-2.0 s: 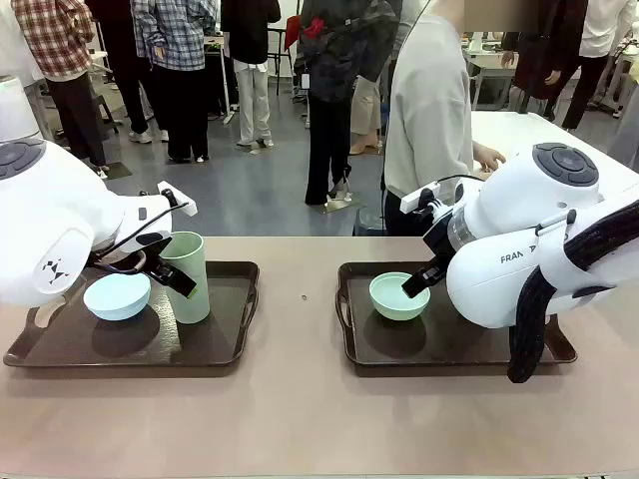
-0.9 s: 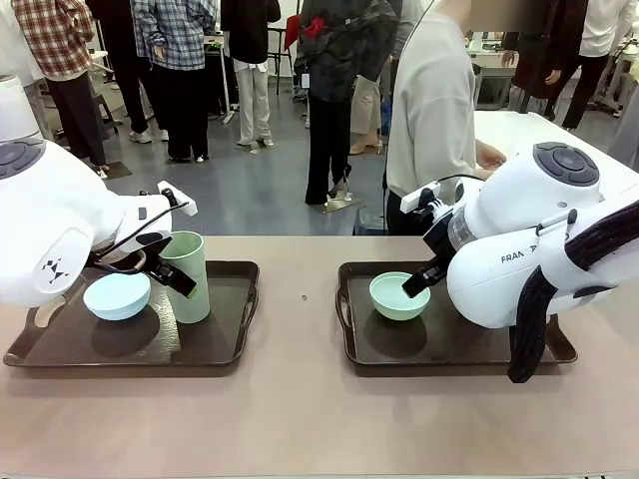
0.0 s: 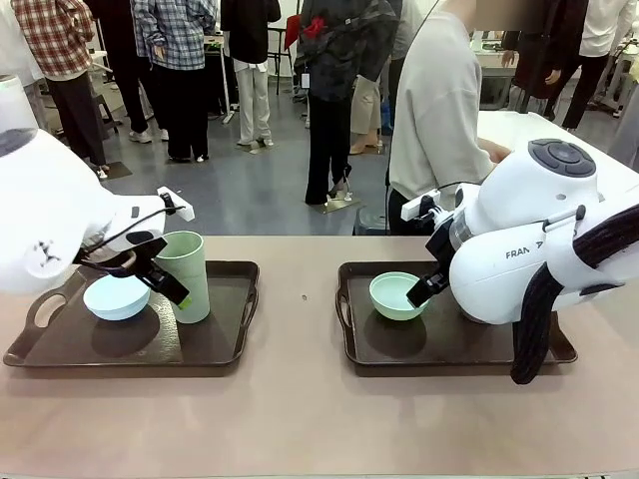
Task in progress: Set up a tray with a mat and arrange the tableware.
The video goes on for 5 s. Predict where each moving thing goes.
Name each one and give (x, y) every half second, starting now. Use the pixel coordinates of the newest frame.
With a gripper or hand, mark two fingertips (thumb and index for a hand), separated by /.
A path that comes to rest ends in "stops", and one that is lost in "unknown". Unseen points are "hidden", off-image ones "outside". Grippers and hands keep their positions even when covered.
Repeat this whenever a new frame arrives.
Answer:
pale pink cloth mat: hidden (489, 158) (504, 148) (495, 156) (474, 166) (426, 172) (409, 183) (428, 200) stops
hand on the left: outside outside (519, 143)/(527, 150) (491, 150)/(497, 159) (454, 159)/(457, 169) (400, 162)/(396, 171) (381, 171)/(372, 180) (398, 186)/(388, 195) (404, 187)/(394, 196) (407, 184)/(395, 193) (401, 182)/(390, 190)
hand on the right: (501, 160)/(514, 156) (501, 152)/(513, 147) (507, 138)/(520, 132) (493, 144)/(506, 143) (471, 148)/(484, 153) (439, 153)/(447, 160) (437, 170)/(445, 175) (454, 185)/(464, 190) (462, 188)/(473, 194) stops
robot's left gripper: (183, 304)/(153, 282) (105, 291)/(72, 268) (74, 298)/(37, 275) (80, 298)/(44, 276) (45, 255)/(36, 262) outside outside outside stops
robot's right gripper: (447, 281)/(413, 304) (476, 282)/(436, 302) (500, 296)/(455, 316) (494, 295)/(449, 314) (509, 295)/(482, 291) (584, 267)/(622, 220) (618, 259)/outside (618, 262)/outside stops

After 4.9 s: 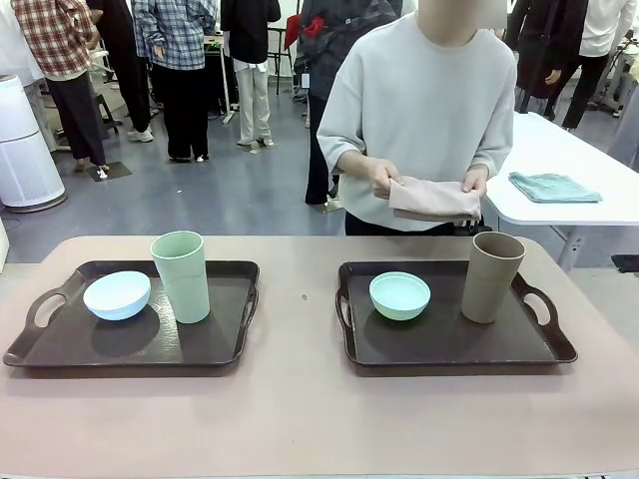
pale pink cloth mat: (434, 199) (428, 202) (424, 200) (420, 197) (415, 195) (420, 193) (417, 206) (417, 209) (419, 210) stops
hand on the left: (402, 181)/(391, 190) (396, 186)/(384, 194) (395, 171)/(386, 180) (408, 166)/(407, 172) (420, 161)/(428, 164) (416, 158)/(430, 156) (415, 161)/(425, 166) (413, 163)/(420, 173) (411, 162)/(407, 173) (397, 161)/(393, 173) (379, 160)/(376, 171)
hand on the right: (465, 190)/(476, 195) (459, 192)/(469, 197) (452, 199)/(462, 206) (439, 173)/(448, 184) (425, 148)/(434, 162) (428, 149)/(439, 160) (425, 149)/(435, 159) (422, 154)/(433, 163) (425, 158)/(434, 165) (446, 158)/(454, 165) (467, 165)/(474, 172)
robot's left gripper: outside outside outside outside (15, 171)/(18, 203) (194, 178)/(153, 180) (273, 217)/(223, 205) (267, 201)/(218, 192) (310, 210)/(259, 204) (356, 230)/(306, 219) (373, 237)/(323, 225)
robot's right gripper: (618, 263)/outside (618, 263)/outside (618, 263)/outside (608, 265)/outside (603, 279)/(622, 295) (586, 299)/(600, 323) (577, 269)/(583, 299) (577, 267)/(582, 298) (570, 239)/(567, 261) (558, 251)/(574, 282) (538, 257)/(562, 290)

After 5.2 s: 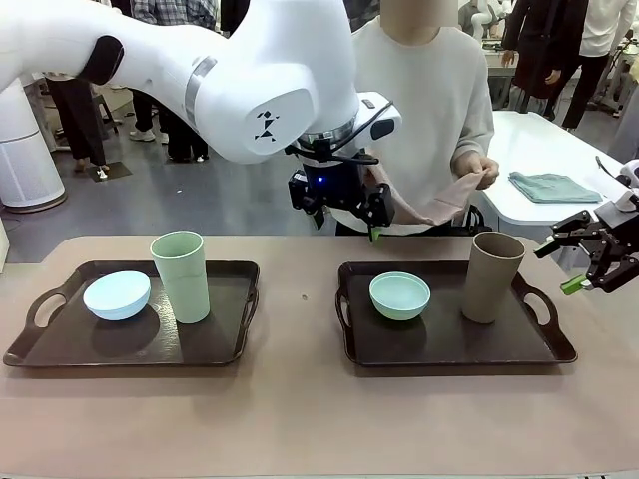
mint green bowl: (399, 295) (399, 295) (399, 295) (399, 295) (399, 295) (399, 295) (399, 295) (399, 295) (398, 293) (399, 270) (405, 210)
tall brown cup: (490, 276) (490, 276) (490, 276) (490, 277) (487, 278) (484, 279) (482, 280) (481, 281) (483, 279) (488, 260) (496, 216)
pale pink cloth mat: (419, 206) (409, 202) (403, 182) (412, 181) (418, 180) (423, 180) (417, 182) (404, 186) (404, 188) (404, 189) (415, 175)
hand on the left: (371, 160)/(368, 171) outside (396, 106)/(397, 112) (412, 117)/(414, 122) (405, 118)/(408, 122) (398, 118)/(402, 122) (401, 120)/(401, 125) (413, 123)/(407, 129) (414, 126)/(408, 133) (412, 129)/(408, 137) outside
hand on the right: (476, 171)/(483, 177) (457, 199)/(465, 205) (441, 200)/(444, 215) (427, 132)/(420, 135) (440, 136)/(433, 140) (453, 140)/(446, 145) (443, 135)/(440, 142) (416, 124)/(418, 134) (419, 128)/(415, 138) (432, 131)/(425, 142) (485, 114)/(477, 123)
robot's left gripper: (373, 237)/(323, 225) (372, 247)/(322, 238) (378, 267)/(330, 258) (391, 277)/(344, 269) (393, 283)/(347, 275) (390, 293)/(345, 287) (383, 298)/(362, 296) (372, 300)/(366, 300) (373, 294)/(370, 294) (371, 273)/(369, 273) (374, 196)/(372, 196)
robot's right gripper: (538, 257)/(563, 291) (528, 262)/(551, 294) (520, 271)/(538, 297) (490, 277)/(510, 303) (479, 277)/(498, 304) (470, 275)/(488, 302) (466, 282)/(479, 301) (467, 287)/(475, 300) (468, 292)/(471, 296) (472, 258)/(489, 284) (473, 208)/(492, 242)

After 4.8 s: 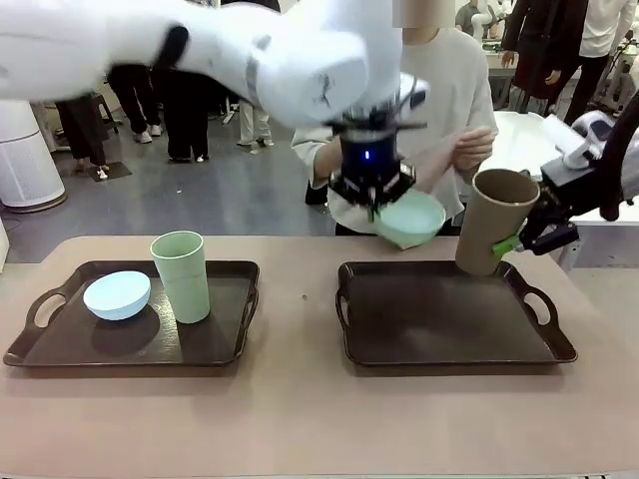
mint green bowl: (409, 218) (399, 198) (402, 191) stops
tall brown cup: (494, 221) (498, 208) stops
pale pink cloth mat: (407, 187) (426, 158) (429, 186) (441, 249) (455, 294) (456, 331) stops
hand on the left: outside (318, 97)/(324, 95) (324, 136)/(327, 147) (343, 233)/(339, 246) (352, 291)/(349, 305) (343, 310)/(339, 329) (338, 273)/(330, 288) (337, 246)/(329, 256) (339, 227)/(332, 235) (352, 221)/(347, 230) (361, 219)/(356, 228)
hand on the right: (462, 137)/(455, 146) (518, 80)/(510, 90) (536, 133)/(537, 141) (559, 230)/(564, 241) (594, 283)/(595, 303) (567, 295)/(580, 318) (512, 274)/(523, 275) outside outside outside (448, 228)/(454, 236)
robot's left gripper: (376, 223)/(374, 223) (362, 195)/(359, 195) (368, 191)/(366, 191) stops
robot's right gripper: (473, 221)/(492, 252) (475, 204)/(493, 239) stops

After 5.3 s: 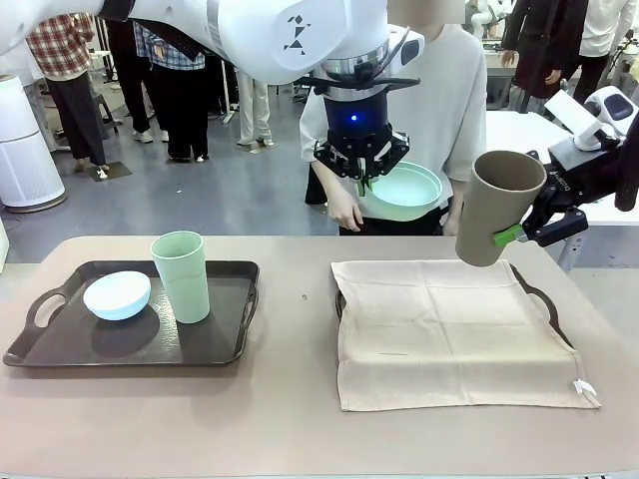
mint green bowl: (403, 192) (401, 215) (403, 248) (406, 268) (407, 277) (408, 283) (409, 292) (409, 297) stops
tall brown cup: (498, 207) (506, 238) (507, 252) (502, 265) (498, 272) (497, 273) (495, 278) (494, 282) stops
light blue cloth mat: hidden (553, 188) (553, 188) (553, 188) (553, 188) (553, 188) (551, 187) (545, 184) (531, 178) (515, 168) (514, 175)
hand on the left: (361, 221)/(357, 230) (369, 232)/(363, 241) (452, 210)/(446, 218) (488, 198)/(482, 205) (528, 187)/(524, 199) (553, 185)/(551, 202) (569, 187)/(566, 202) (573, 186)/(570, 200) (560, 180)/(555, 193) (535, 166)/(529, 182) (512, 167)/(512, 179)
hand on the right: (446, 230)/(453, 237) (439, 231)/(446, 238) (457, 202)/(466, 207) (489, 173)/(501, 172) (508, 166)/(520, 163) (518, 168)/(529, 166) (529, 168)/(542, 166) (534, 166)/(548, 165) (524, 160)/(541, 160) (510, 150)/(528, 152) (505, 153)/(521, 155)
robot's left gripper: (368, 192)/(365, 192) (368, 216)/(365, 216) (369, 251)/(367, 251) (378, 272)/(376, 272) (381, 278)/(379, 278) (380, 291)/(378, 291) (388, 298)/(377, 298) (397, 298)/(365, 297) (401, 283)/(362, 282) (385, 251)/(336, 245) (313, 218)/(264, 204)
robot's right gripper: (475, 205)/(493, 240) (483, 237)/(504, 270) (487, 253)/(506, 282) (483, 261)/(499, 292) (480, 268)/(495, 299) (479, 272)/(494, 302) (478, 277)/(494, 309) (482, 281)/(500, 315) (517, 264)/(532, 297) (540, 255)/(533, 281) (561, 236)/(534, 262)

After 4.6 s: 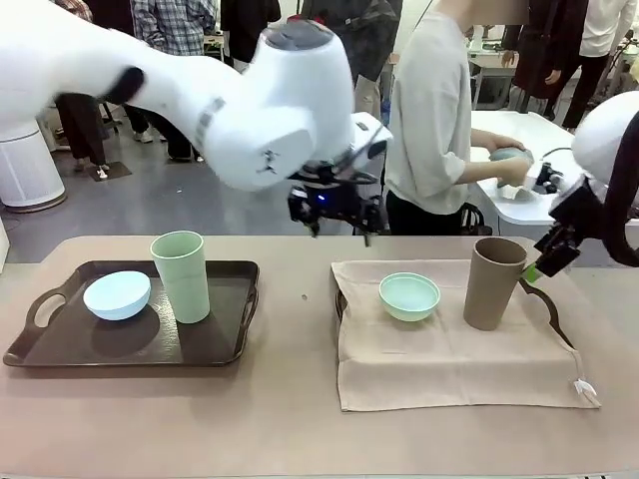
light blue cloth mat: (512, 167) (514, 177) (488, 183) (416, 181) (333, 172) (270, 172) (230, 178) (201, 189) (183, 195) (172, 197) (162, 199)
hand on the left: (529, 164)/(523, 180) (507, 168)/(509, 179) (467, 170)/(466, 180) (385, 164)/(384, 174) outside outside (203, 149)/(199, 158) (181, 150)/(175, 159) (155, 157)/(147, 165) (137, 167)/(125, 173) (123, 173)/(108, 179)
hand on the right: (507, 149)/(525, 151) (504, 154)/(520, 157) (497, 165)/(507, 168) (435, 165)/(446, 172) (355, 162)/(361, 172) (299, 162)/(300, 174) (261, 173)/(262, 185) (224, 181)/(229, 195) (207, 182)/(216, 196) (204, 182)/(214, 196) (198, 183)/(210, 196)
robot's left gripper: (371, 244)/(323, 236) (303, 211)/(253, 198) (287, 204)/(236, 190) (289, 206)/(238, 192) (289, 206)/(239, 192) (289, 206)/(239, 192) (296, 204)/(246, 192) (264, 209)/(228, 220) (143, 233)/(108, 262) (67, 217)/(48, 261) (36, 168)/(33, 218)
robot's right gripper: (539, 252)/(528, 278) (574, 226)/(544, 252) (590, 201)/(557, 226) (590, 208)/(558, 234) (588, 208)/(557, 234) (588, 208)/(557, 234) (587, 215)/(557, 238) (596, 249)/(592, 243) (622, 248)/(621, 225) outside outside

